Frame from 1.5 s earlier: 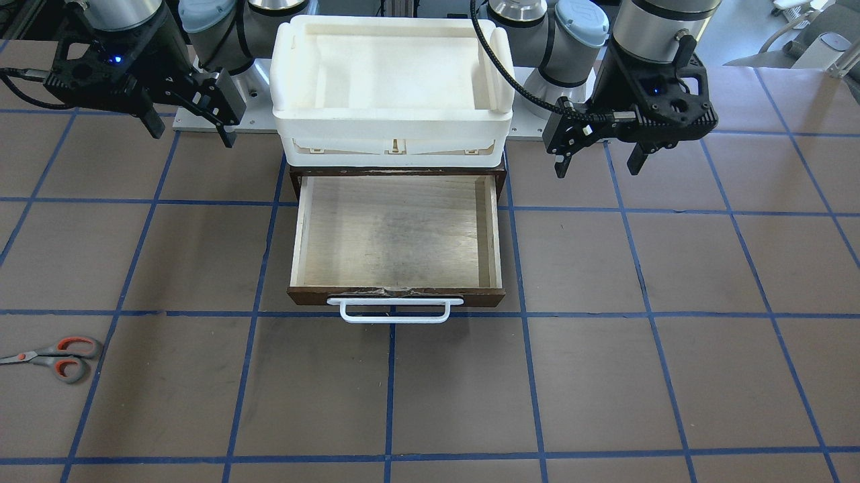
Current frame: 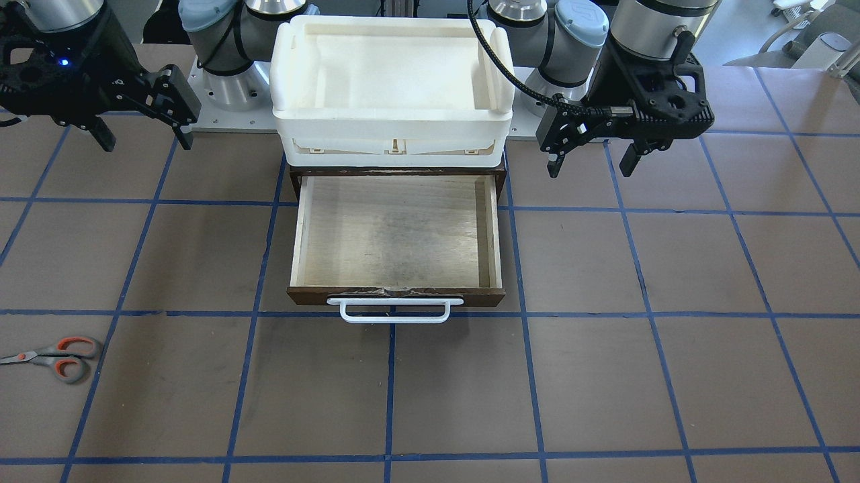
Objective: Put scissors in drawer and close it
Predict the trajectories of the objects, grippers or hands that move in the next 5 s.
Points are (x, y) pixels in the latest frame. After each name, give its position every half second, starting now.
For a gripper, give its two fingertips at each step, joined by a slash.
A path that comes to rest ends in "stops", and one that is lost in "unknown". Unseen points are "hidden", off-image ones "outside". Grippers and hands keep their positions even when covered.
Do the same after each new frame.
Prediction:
left gripper: (109, 150)/(187, 149) (57, 180)/(135, 158) (20, 212)/(93, 177) (13, 251)/(69, 215) (5, 290)/(46, 253) (0, 328)/(28, 293) (0, 364)/(19, 339) (1, 386)/(15, 366) (6, 383)/(17, 363) (9, 378)/(16, 360) (11, 373)/(16, 360)

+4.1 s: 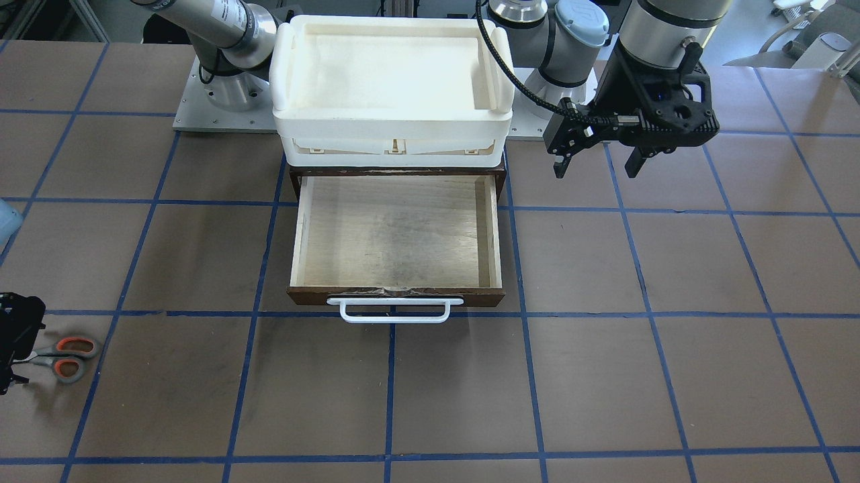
orange-and-grey scissors: (39, 358) (39, 358) (39, 358) (62, 344) (106, 316) (151, 288) (229, 259) (310, 237) (352, 225) (388, 219) (405, 233)
left gripper: (8, 381)/(16, 361) (10, 377)/(16, 360) (11, 372)/(16, 360) (34, 355)/(37, 344) (74, 326)/(78, 316) (115, 297)/(118, 288) (195, 267)/(198, 258) (286, 246)/(287, 237) (338, 237)/(338, 228) (382, 234)/(382, 225) (399, 248)/(400, 238)

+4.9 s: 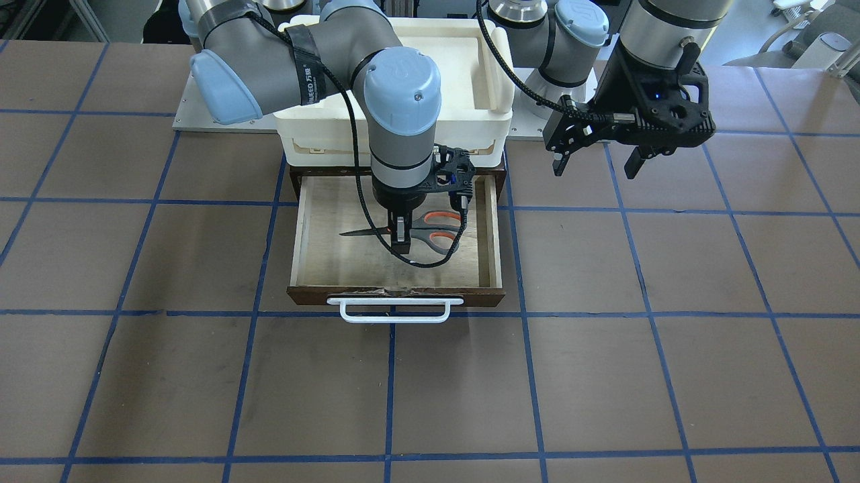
orange-and-grey scissors: (404, 232) (408, 239) (411, 247) (411, 248) (411, 248) (411, 248) (411, 248) (411, 248) (411, 248) (411, 247) (410, 241)
left gripper: (400, 248)/(400, 237) (391, 249)/(396, 238) (381, 251)/(391, 239) (285, 228)/(342, 212) (224, 202)/(299, 189) (186, 176)/(261, 169) (159, 157)/(234, 154) (165, 156)/(240, 153) stops
right gripper: (558, 176)/(629, 178) (557, 177)/(629, 180) (556, 178)/(629, 182) (549, 219)/(622, 220) (504, 275)/(577, 272) (445, 333)/(516, 326) (399, 379)/(464, 371) (397, 387)/(440, 384) (392, 385)/(417, 385) (382, 363)/(403, 363) (382, 351)/(403, 351)

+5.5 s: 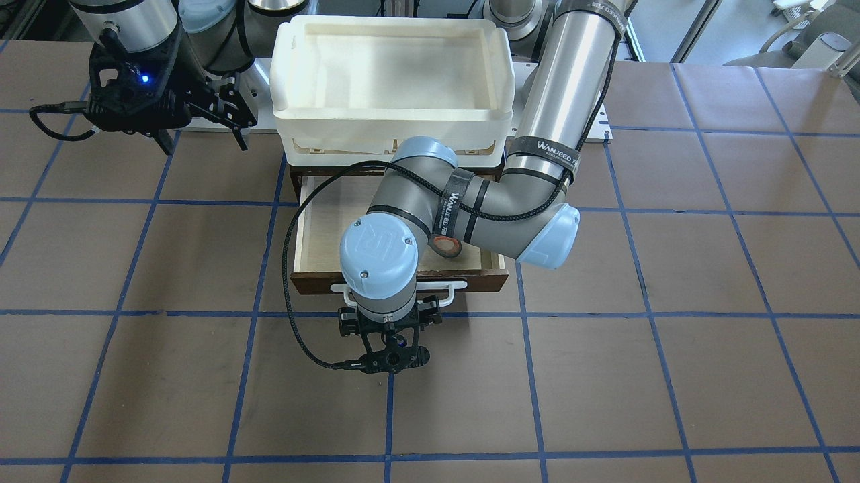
orange-and-grey scissors: (410, 235) (410, 213) (410, 191) hidden hidden hidden hidden hidden hidden hidden hidden
wooden drawer with white handle: (399, 229) (400, 212) (400, 195) (400, 189) stops
right gripper: (382, 338)/(403, 338) (385, 309)/(406, 309) (389, 279)/(408, 279) (388, 262)/(407, 262) (385, 247)/(404, 247) (382, 234)/(402, 234) (371, 237)/(411, 236) (359, 241)/(419, 238) (408, 218)/(475, 215) (467, 192)/(538, 188) (526, 165)/(601, 161)

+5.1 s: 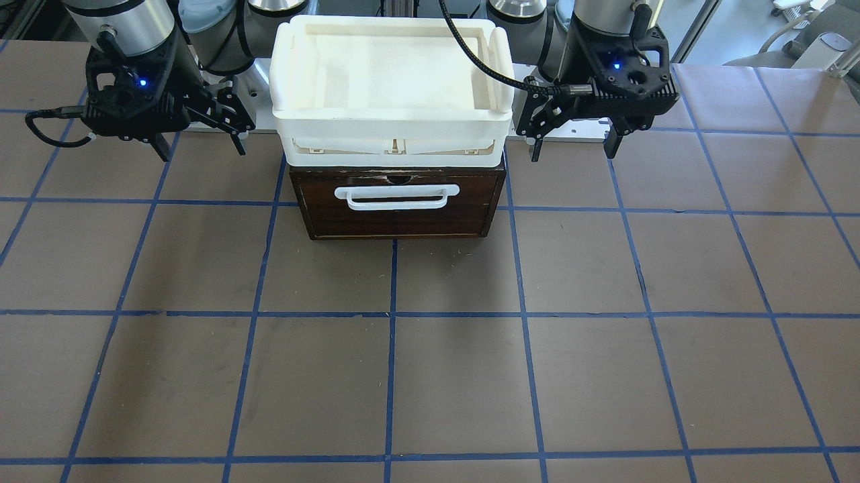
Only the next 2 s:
right gripper: (535, 161)/(610, 157) (542, 155)/(616, 153) (548, 150)/(622, 148) (548, 145)/(622, 146) (546, 141)/(620, 143)

